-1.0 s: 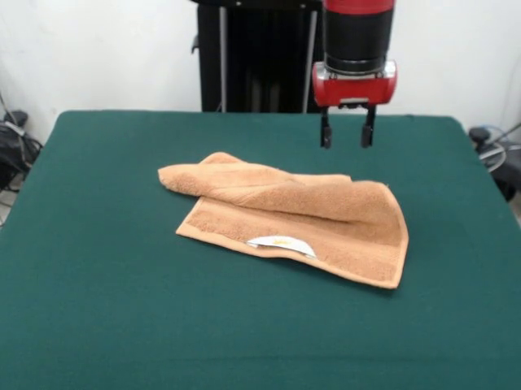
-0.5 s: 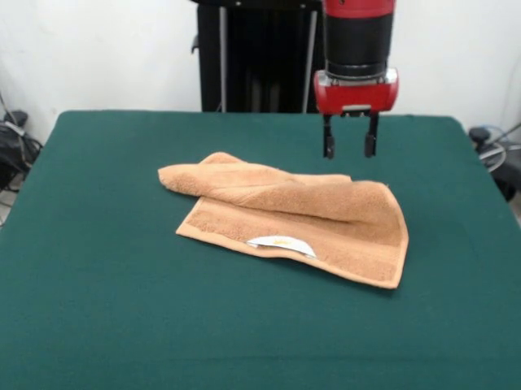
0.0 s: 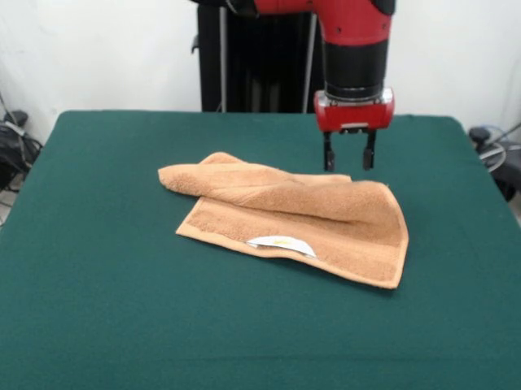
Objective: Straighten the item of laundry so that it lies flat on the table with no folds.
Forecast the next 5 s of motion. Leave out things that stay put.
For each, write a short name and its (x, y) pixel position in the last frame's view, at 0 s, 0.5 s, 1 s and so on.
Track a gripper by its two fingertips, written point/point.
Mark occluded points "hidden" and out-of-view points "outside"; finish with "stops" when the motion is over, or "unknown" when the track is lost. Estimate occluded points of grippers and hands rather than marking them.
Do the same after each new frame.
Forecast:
orange towel: (300, 213) (300, 213) (300, 213) (300, 213) (300, 214) (300, 214) (300, 214) (303, 210) (311, 202) (314, 197) (318, 195)
gripper: (367, 168)/(339, 170) (361, 173)/(334, 175) (362, 178)/(336, 179) (362, 182)/(336, 184) (362, 188)/(336, 189) (341, 190)/(341, 190) (341, 190)/(341, 190) (351, 167)/(351, 167) (364, 131)/(364, 131) (363, 124)/(363, 124) (379, 121)/(379, 121)

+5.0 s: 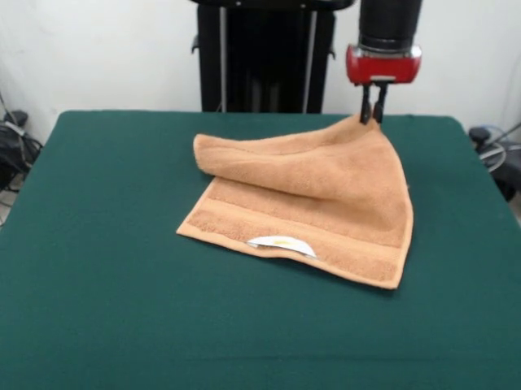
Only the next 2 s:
orange towel: (317, 195) (318, 194) (317, 186) (321, 179) (315, 184)
gripper: (377, 121)/(377, 121) (393, 116)/(393, 116) (399, 102)/(399, 102) (395, 95)/(395, 95) (402, 99)/(377, 97)

